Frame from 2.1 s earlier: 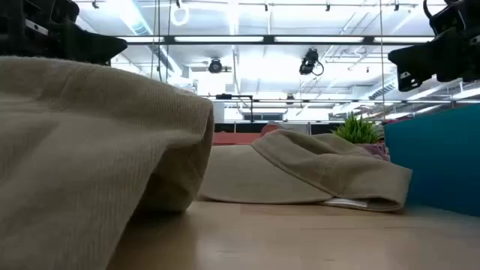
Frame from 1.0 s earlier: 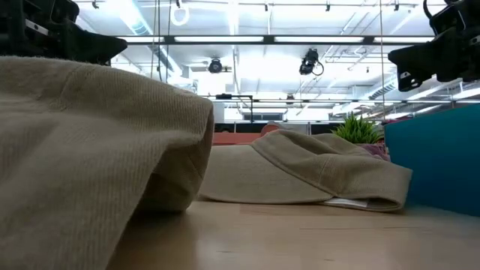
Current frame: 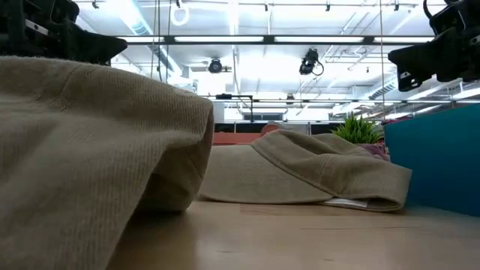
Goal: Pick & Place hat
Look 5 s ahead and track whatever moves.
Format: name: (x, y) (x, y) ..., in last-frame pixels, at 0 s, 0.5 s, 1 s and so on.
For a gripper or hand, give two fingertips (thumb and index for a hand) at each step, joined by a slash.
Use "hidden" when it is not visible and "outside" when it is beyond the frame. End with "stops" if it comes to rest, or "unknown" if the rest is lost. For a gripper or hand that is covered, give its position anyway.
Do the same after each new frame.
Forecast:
robot's left gripper: (126, 44)/(125, 43) (129, 39)/(128, 37) (129, 27)/(128, 25) outside outside (151, 20)/(153, 7) (126, 75)/(132, 68) (117, 118)/(125, 118) (104, 147)/(111, 149) (106, 159)/(107, 159) (115, 142)/(117, 143)
robot's right gripper: (394, 49)/(393, 50) (394, 49)/(393, 50) (392, 49)/(392, 50) (383, 18)/(383, 19) outside outside (334, 3)/(331, 18) (328, 15)/(327, 29) stops

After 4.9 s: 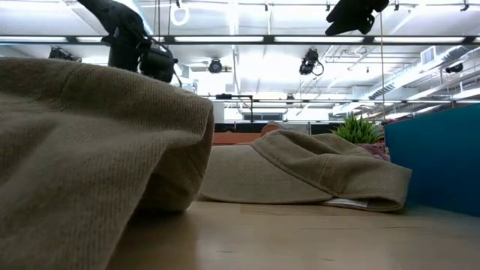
maroon cap: hidden hidden hidden hidden (150, 66) (217, 41) (226, 94) (231, 114) (219, 129) (215, 135) (215, 137)
robot's left gripper: (112, 141)/(114, 142) (124, 145)/(124, 147) (113, 164)/(113, 166) (102, 121)/(102, 121) (153, 17)/(153, 17) (206, 4)/(206, 4) (234, 58)/(234, 58) (217, 90)/(220, 90) (209, 120)/(212, 120) (202, 124)/(206, 124) (201, 115)/(209, 115)

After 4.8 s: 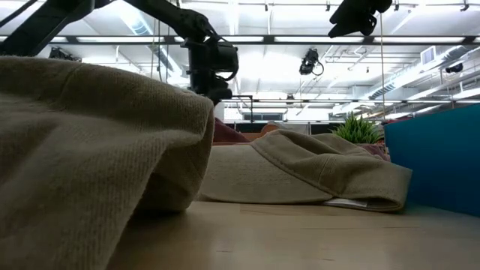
maroon cap: (215, 136) (215, 138) (214, 140) (213, 143) (211, 146) stops
maroon cap: (356, 160) (356, 160) (356, 160) (356, 160) (356, 160) (356, 160) (356, 160) (357, 160) (349, 156) (305, 129) (261, 103)
robot's left gripper: (201, 125)/(208, 126) (207, 83)/(214, 82) (204, 125)/(204, 125) (196, 148)/(196, 148) (189, 158)/(189, 158) (200, 117)/(200, 117) (213, 43)/(214, 42) (199, 43)/(205, 38) (199, 41)/(203, 38) (191, 19)/(192, 18) (192, 17)/(192, 17)
robot's right gripper: (332, 17)/(330, 31) (331, 16)/(331, 32) (332, 17)/(331, 32) (332, 17)/(331, 32) (332, 17)/(331, 32) (339, 32)/(339, 45) (351, 112)/(359, 114) (351, 149)/(360, 146) (357, 155)/(358, 155) (324, 81)/(324, 81) (263, 57)/(263, 57)

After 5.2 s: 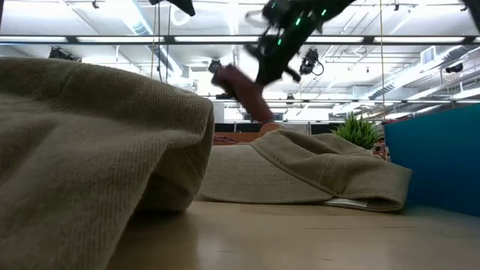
maroon cap: (244, 92) (228, 135) stops
robot's left gripper: (194, 16)/(194, 16) (194, 16)/(194, 16) (193, 17)/(193, 17) (179, 19)/(181, 18) (153, 5)/(157, 1) (158, 62)/(164, 57) (163, 82)/(169, 77) stops
robot's right gripper: (255, 87)/(255, 87) (252, 140)/(252, 140) (248, 123)/(256, 125) (266, 60)/(273, 66) (287, 48)/(289, 57) (266, 81)/(267, 89) (255, 150)/(258, 148) (239, 148)/(242, 148) (229, 135)/(228, 134) (229, 154)/(227, 150) (233, 163)/(232, 163)

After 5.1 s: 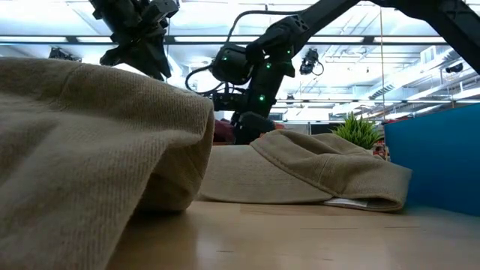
tan cap: hidden (269, 99) (373, 9) hidden hidden hidden hidden hidden hidden hidden hidden
person's hand: outside outside outside outside outside outside (321, 120)/(326, 118) outside outside (431, 100)/(437, 96) outside
robot's left gripper: (163, 81)/(169, 77) (164, 81)/(170, 76) (164, 81)/(170, 77) (163, 81)/(170, 77) (164, 81)/(170, 77) (164, 81)/(170, 77) (164, 81)/(170, 76) (165, 80)/(172, 75) (175, 73)/(182, 67) stops
robot's right gripper: (232, 162)/(232, 162) (260, 82)/(260, 82) outside outside outside outside outside outside (291, 35)/(283, 48) (277, 157)/(276, 157) (277, 162)/(277, 162)

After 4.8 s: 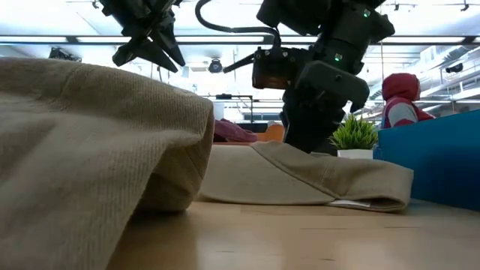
tan cap with white label: (301, 176) (281, 173) (282, 176) (282, 178) (301, 81) (378, 35) (446, 29) hidden hidden hidden hidden
tan cap: (87, 154) (76, 151) stops
person's hand: outside outside outside (446, 100)/(452, 99) (448, 102)/(454, 101) (448, 102)/(455, 100) (440, 96)/(446, 94) (421, 83)/(424, 79) (419, 81)/(421, 77) (421, 83)/(424, 78) (423, 84)/(427, 79)
robot's right gripper: (277, 169)/(277, 169) (256, 118)/(256, 119) (276, 113)/(267, 124) (276, 174)/(270, 170) (274, 103)/(274, 103) outside outside outside outside outside outside

